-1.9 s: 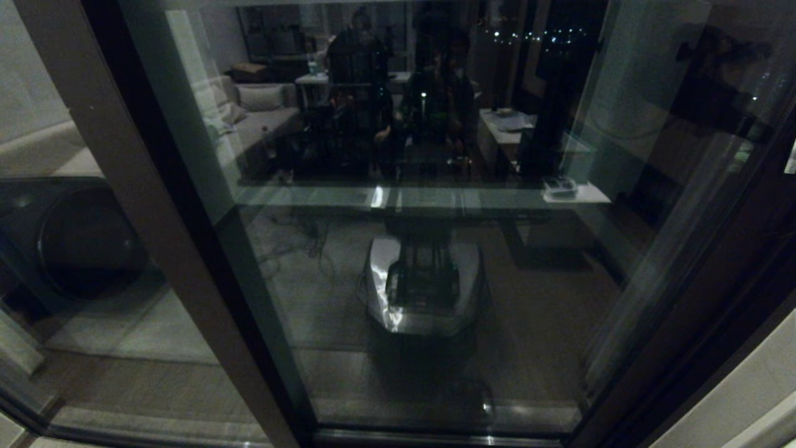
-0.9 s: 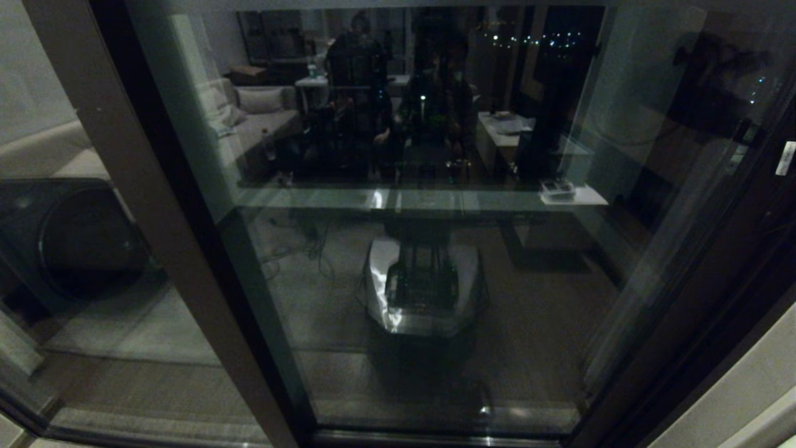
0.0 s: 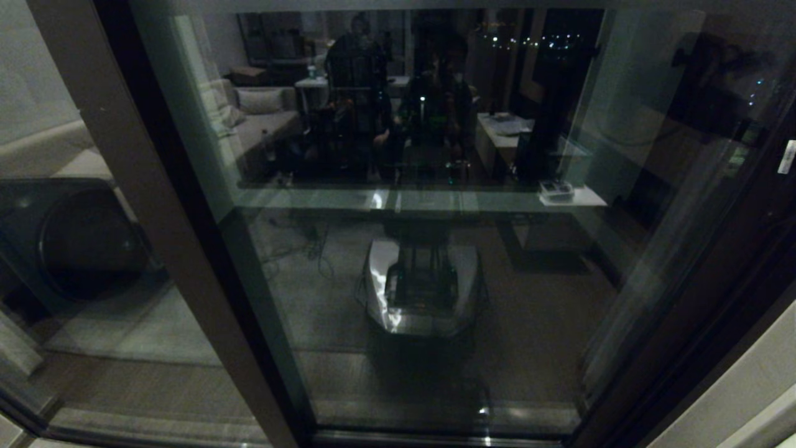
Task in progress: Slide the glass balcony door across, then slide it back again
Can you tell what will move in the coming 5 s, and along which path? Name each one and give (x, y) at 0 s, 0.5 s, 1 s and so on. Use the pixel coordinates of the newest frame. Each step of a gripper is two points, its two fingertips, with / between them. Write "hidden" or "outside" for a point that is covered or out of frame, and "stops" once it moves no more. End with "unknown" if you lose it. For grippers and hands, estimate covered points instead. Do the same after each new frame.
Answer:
robot's right gripper: outside outside outside (781, 135)/(783, 136) outside outside outside outside outside outside outside

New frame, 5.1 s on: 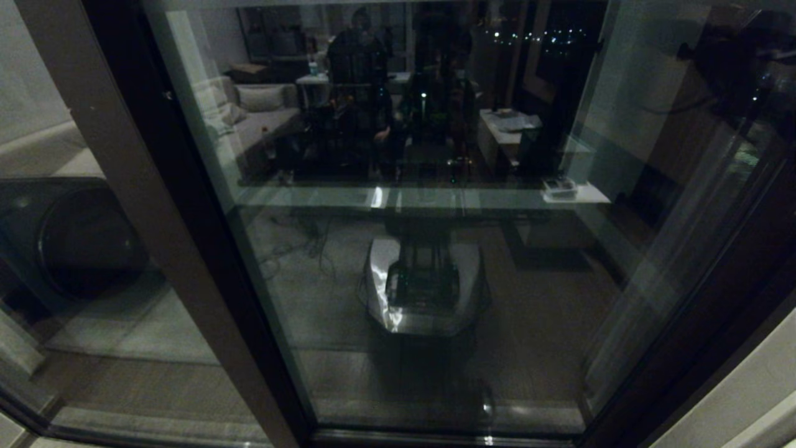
robot's right gripper: outside (794, 146)/(795, 146) (778, 147)/(780, 147) (769, 145)/(770, 146) (758, 148)/(759, 148) (792, 134)/(794, 134) outside (769, 141)/(770, 142) (752, 141)/(754, 142) (763, 140)/(765, 140) (787, 139)/(789, 139)

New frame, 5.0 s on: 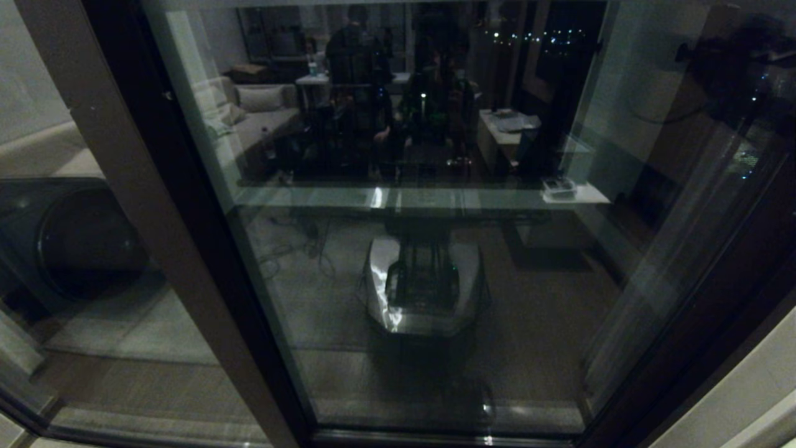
sliding glass balcony door: (465, 205) (465, 205) (465, 205) (465, 205) (465, 205) (465, 205) (457, 205) (446, 205) (438, 205) stops
robot's right gripper: (787, 139)/(789, 139) (783, 139)/(785, 140) outside (782, 144)/(783, 144) (750, 149)/(752, 150) (733, 145)/(734, 146) (726, 145)/(728, 146) (714, 147)/(715, 147) (708, 148)/(709, 148) (708, 147)/(710, 147) (733, 154)/(735, 154)

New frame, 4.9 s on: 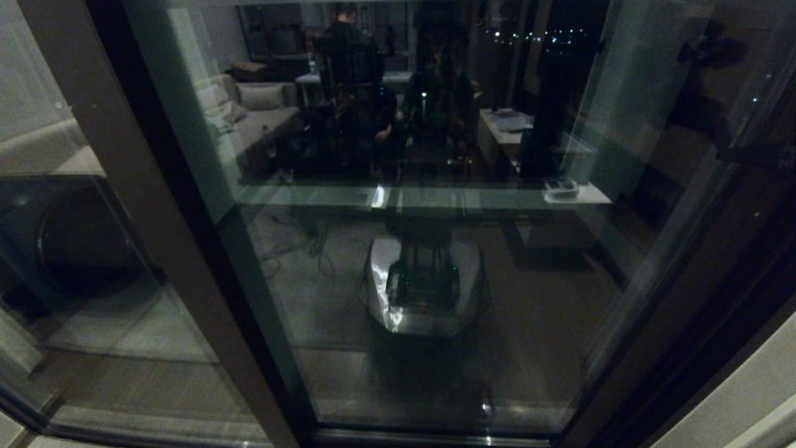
sliding glass balcony door: (438, 205) (438, 205) (438, 205) (438, 205) (438, 205) (438, 205) (435, 205) (430, 205) (417, 205) (399, 207) (391, 207)
robot's right gripper: (729, 149)/(731, 149) outside outside outside outside outside (780, 132)/(782, 133) (750, 135)/(752, 136) (735, 136)/(737, 136) (720, 130)/(722, 131) (708, 109)/(710, 109)

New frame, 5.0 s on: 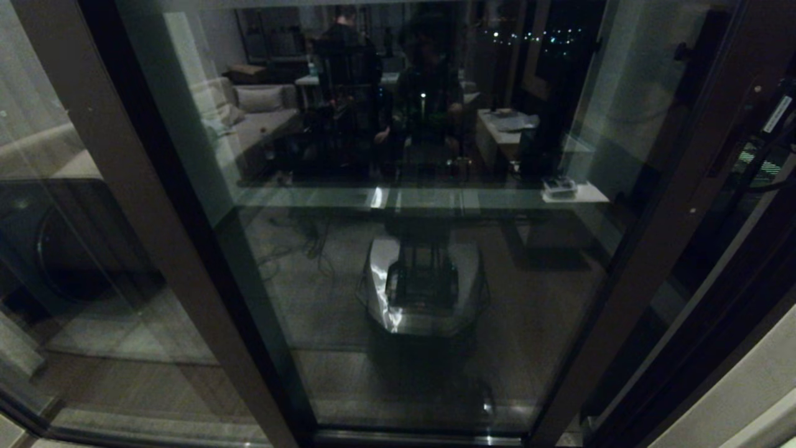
sliding glass balcony door: (391, 207) (377, 207) (364, 208) (349, 208) (335, 209) (322, 209) (305, 210) (292, 210) (282, 211) (269, 212) (254, 213)
robot's right gripper: (708, 109)/(710, 109) (681, 122)/(682, 122) (656, 127)/(657, 127) (627, 128)/(629, 128) (606, 128)/(607, 128) (592, 120)/(594, 120) (570, 122)/(572, 122) (549, 128)/(551, 129) (525, 132)/(526, 132) (503, 139)/(505, 139) (484, 143)/(486, 143)

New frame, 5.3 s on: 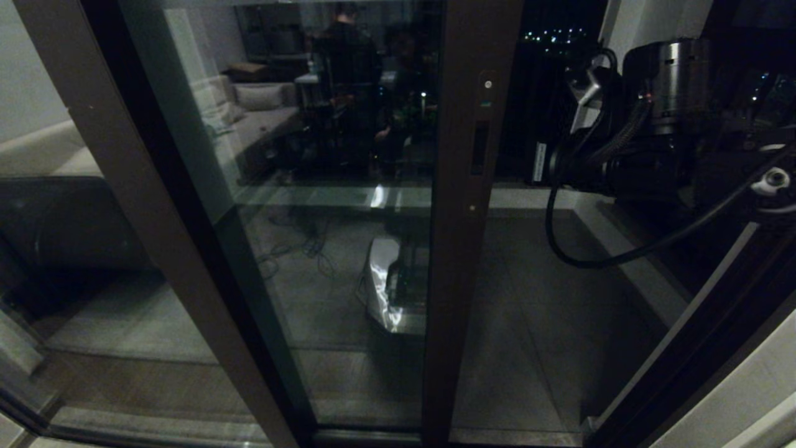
robot's right gripper: (497, 153)/(499, 153) (618, 143)/(620, 143) outside outside outside outside stops

